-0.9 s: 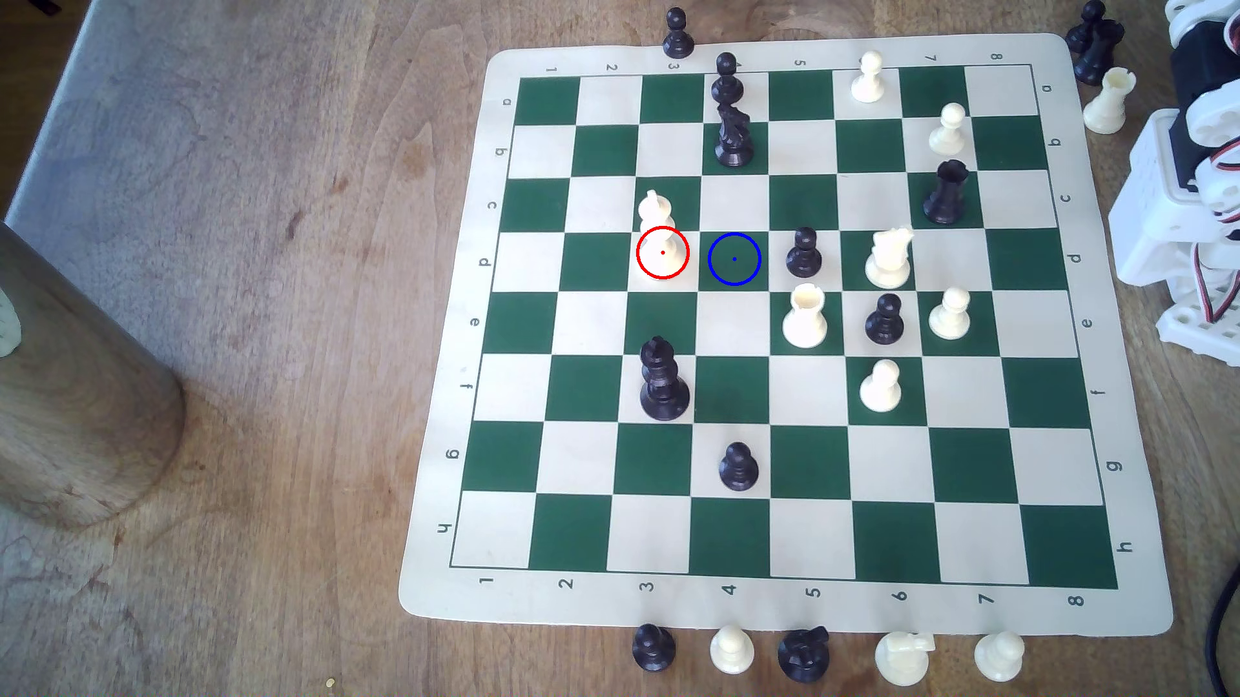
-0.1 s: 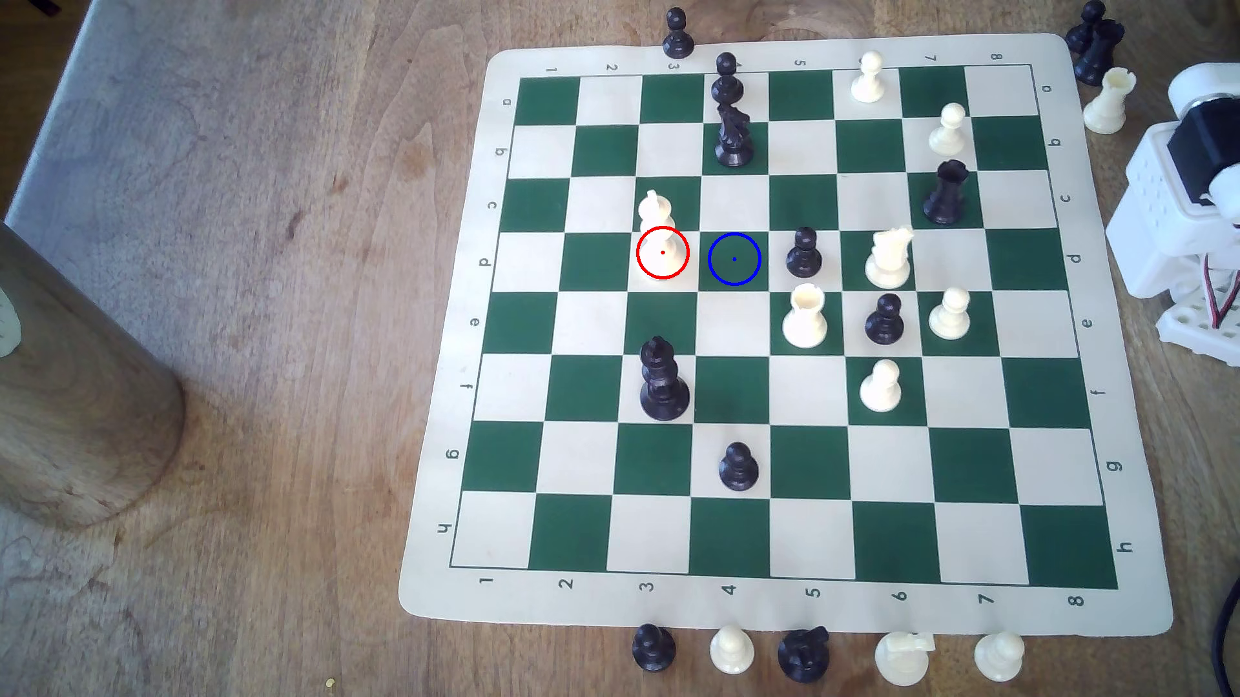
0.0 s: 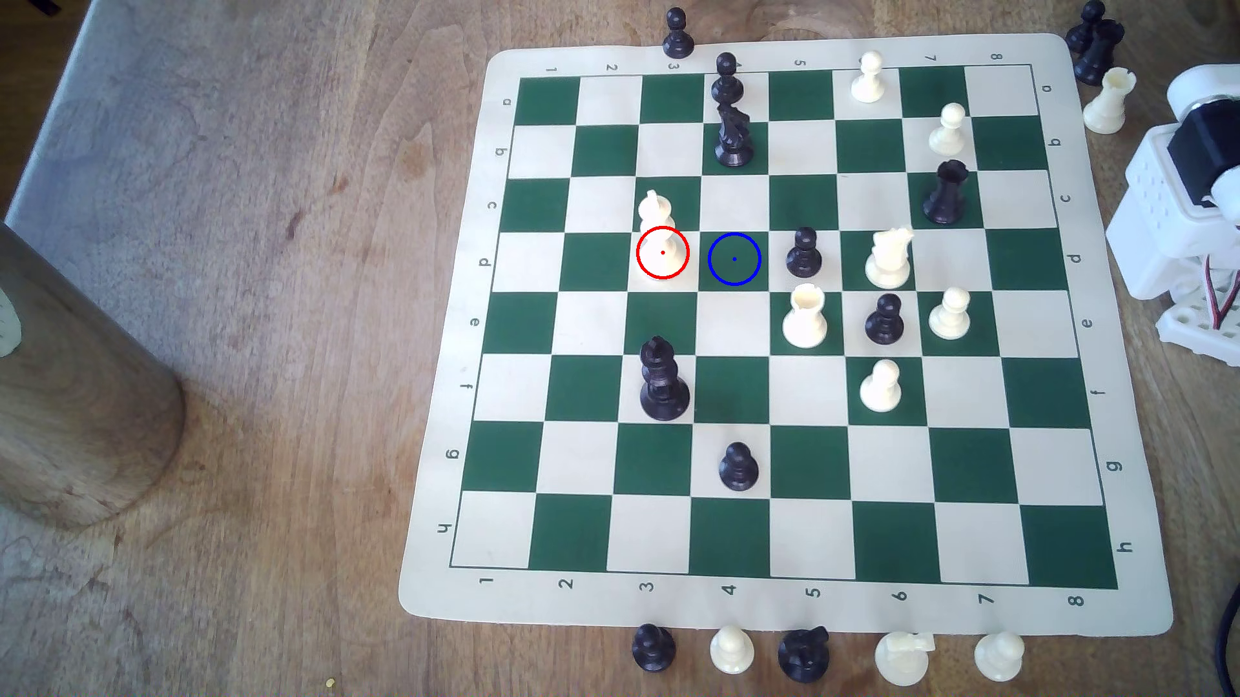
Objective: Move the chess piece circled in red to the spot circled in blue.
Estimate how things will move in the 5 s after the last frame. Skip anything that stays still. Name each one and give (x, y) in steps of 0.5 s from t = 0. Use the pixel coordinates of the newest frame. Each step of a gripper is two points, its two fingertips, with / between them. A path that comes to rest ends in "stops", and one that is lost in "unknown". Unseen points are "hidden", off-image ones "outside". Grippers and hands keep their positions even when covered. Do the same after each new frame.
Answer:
white chess king: (659, 234) (659, 234) (659, 234) (659, 234) (659, 234) (659, 234) (659, 234) (659, 234) (659, 234) (644, 220) (669, 194)
gripper: outside outside (797, 119)/(797, 108) (678, 160)/(686, 122) (629, 172)/(640, 137) (643, 196)/(654, 159) (641, 213)/(652, 176) (645, 237)/(654, 205) (642, 239)/(648, 214) (627, 228)/(630, 216) (633, 184)/(636, 172)

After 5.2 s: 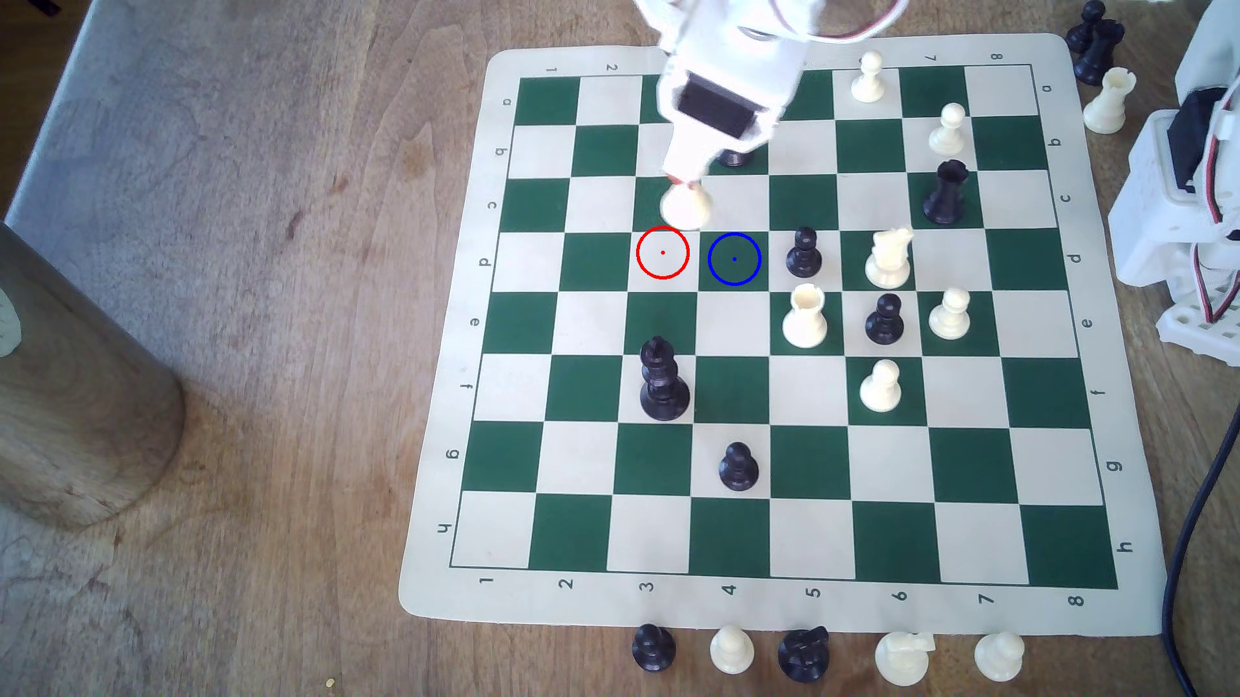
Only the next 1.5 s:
white chess king: (684, 184) (742, 217) (736, 223) (730, 228)
gripper: (666, 185)/(669, 173) (722, 215)/(725, 203) (708, 221)/(711, 209) (707, 227)/(710, 215)

